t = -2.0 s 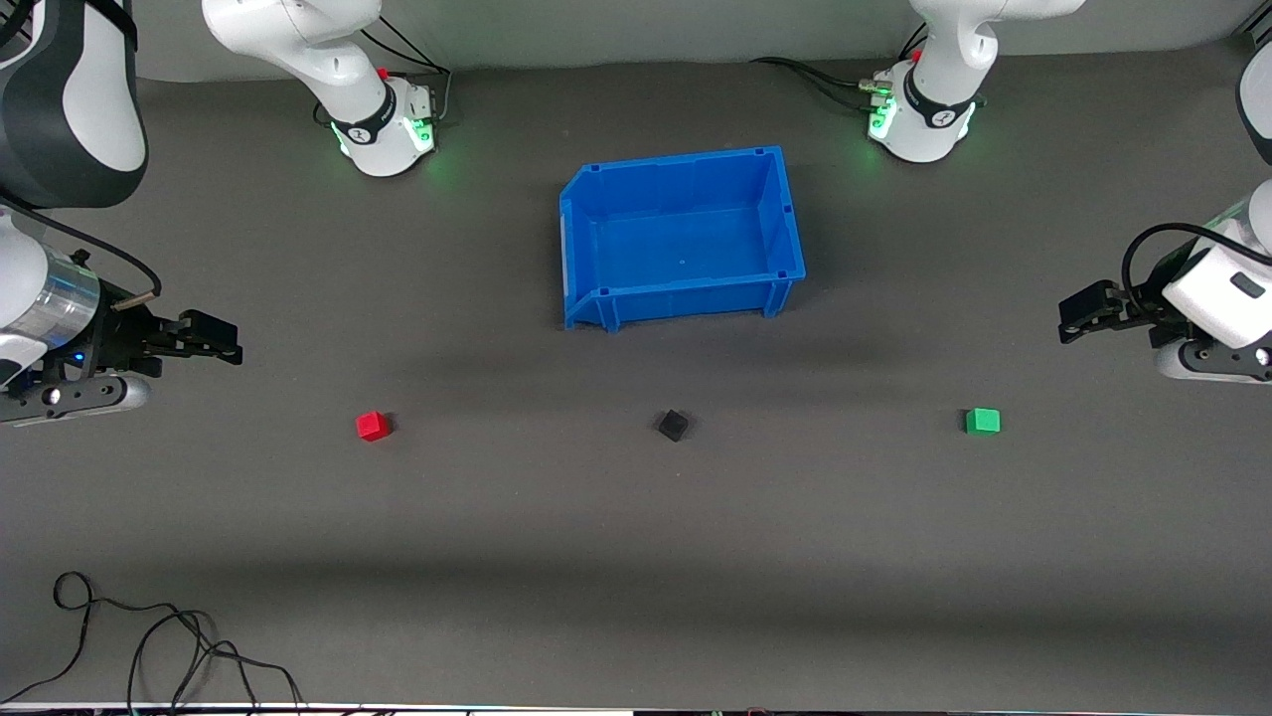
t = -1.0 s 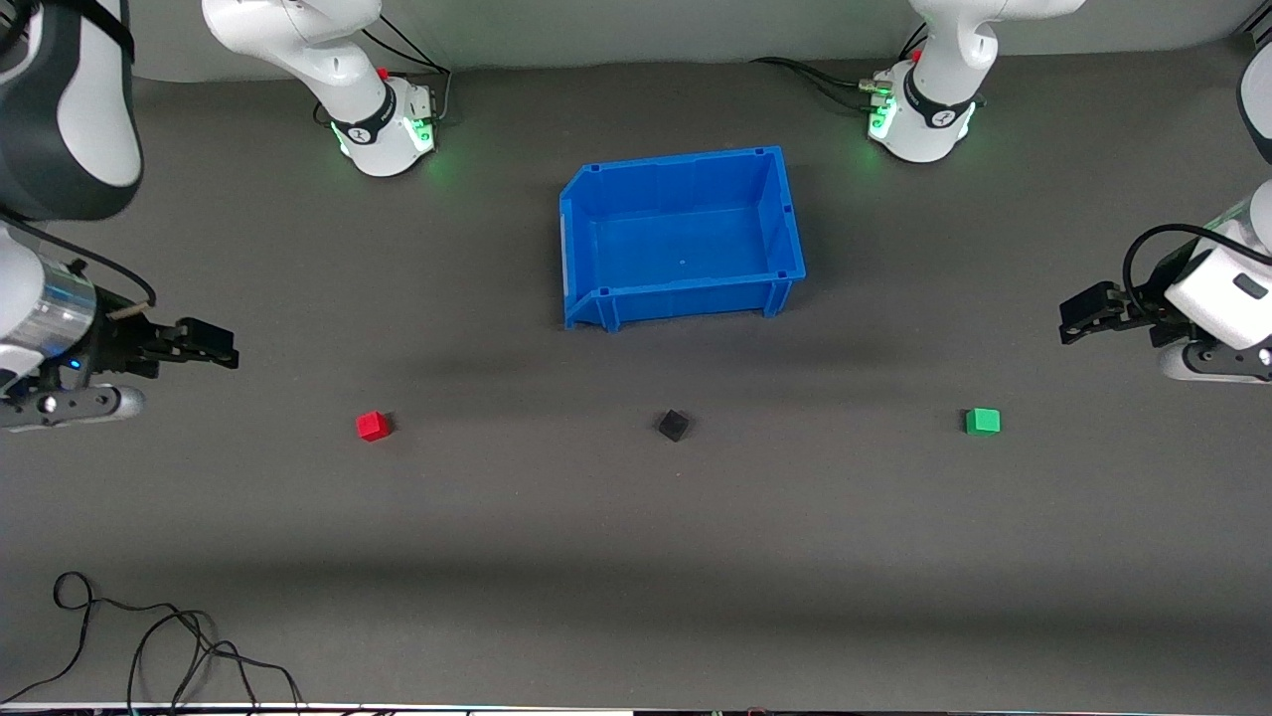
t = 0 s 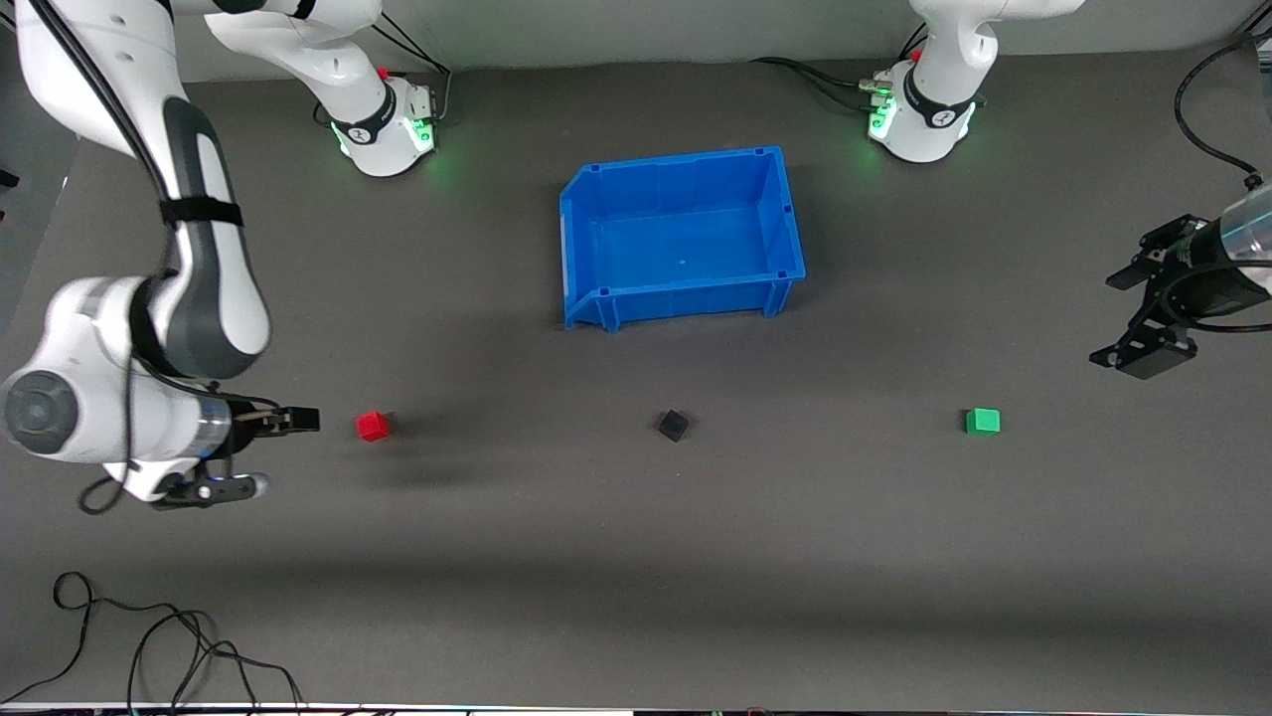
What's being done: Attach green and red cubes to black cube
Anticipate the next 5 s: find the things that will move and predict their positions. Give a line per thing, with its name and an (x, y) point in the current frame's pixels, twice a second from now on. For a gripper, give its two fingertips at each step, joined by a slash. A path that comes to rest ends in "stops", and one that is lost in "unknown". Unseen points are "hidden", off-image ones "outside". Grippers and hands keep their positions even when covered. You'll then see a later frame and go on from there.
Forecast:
red cube: (372, 426) (372, 426) (372, 426) (367, 428) (362, 430) (359, 431) (469, 402) (560, 403) (590, 418) (622, 438) (640, 441)
green cube: (982, 422) (982, 422) (982, 422) (982, 422) (982, 422) (982, 422) (990, 428) (1007, 445) (929, 451) (848, 441) (811, 435)
robot's left gripper: (1099, 359)/(1114, 288) (1117, 383)/(1110, 311) (1059, 416)/(1051, 354) (1021, 434)/(1016, 380) (999, 443)/(993, 391) (989, 443)/(984, 397) (992, 441)/(989, 421) (1016, 460)/(1010, 436) (929, 462)/(924, 438) (836, 457)/(830, 435) (817, 447)/(811, 425)
robot's right gripper: (256, 433)/(316, 425) (322, 446)/(374, 430) (348, 444)/(393, 426) (361, 441)/(388, 431) (367, 436)/(387, 428) (352, 445)/(375, 444) (447, 406)/(467, 419) (564, 392)/(575, 413) (579, 413)/(587, 435) (615, 432)/(622, 453) (633, 441)/(640, 462)

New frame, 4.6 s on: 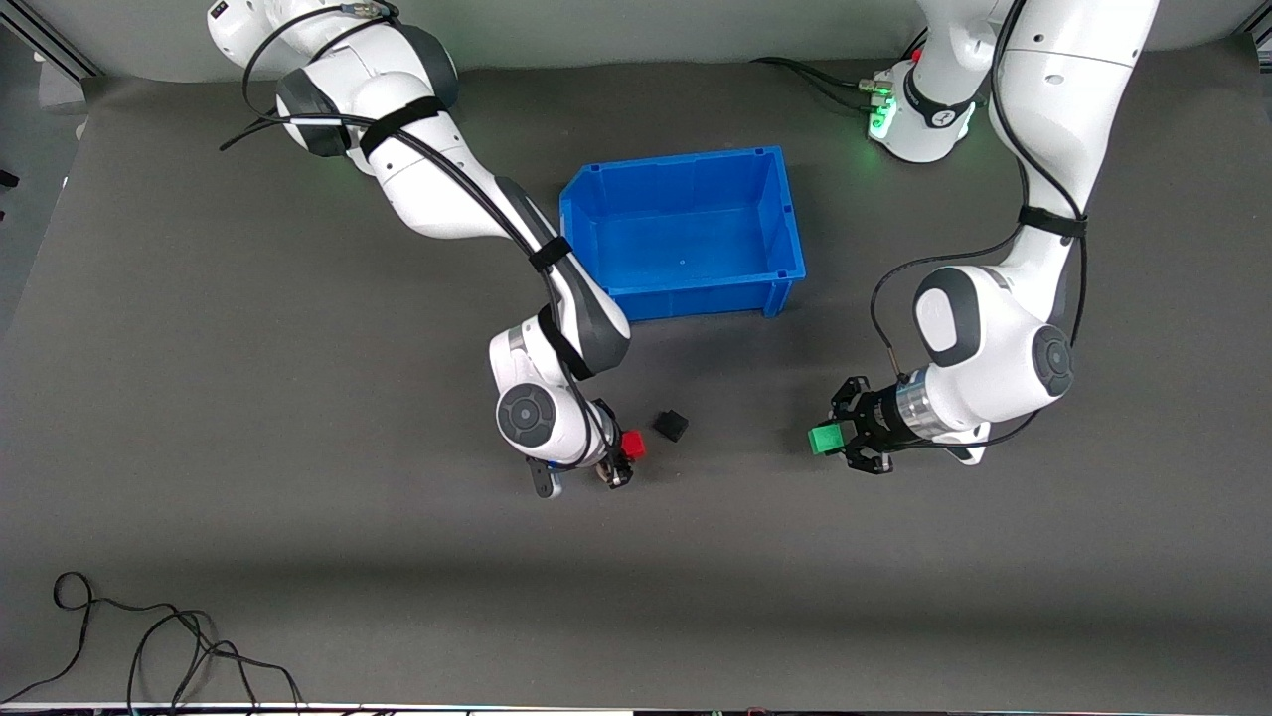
red cube: (632, 443) (643, 439) (655, 435) (667, 431) stops
green cube: (825, 438) (806, 434) (787, 431) (766, 428) (737, 425) (720, 420) stops
robot's left gripper: (827, 452)/(821, 430) (815, 446)/(809, 424) (805, 442)/(799, 421) (766, 442)/(760, 422) (735, 439)/(730, 419) (719, 430)/(715, 411) (733, 452)/(724, 405) (835, 479)/(835, 424) (971, 434)/(1000, 385) (1015, 391)/(1069, 358) (1048, 365)/(1121, 358)
robot's right gripper: (623, 440)/(629, 462) (640, 435)/(648, 455) (646, 430)/(654, 451) (656, 427)/(661, 449) (672, 424)/(676, 446) (670, 420)/(676, 452) (655, 408)/(672, 458) (528, 416)/(569, 456) (369, 425)/(426, 443) (348, 385)/(417, 395) (273, 382)/(348, 386)

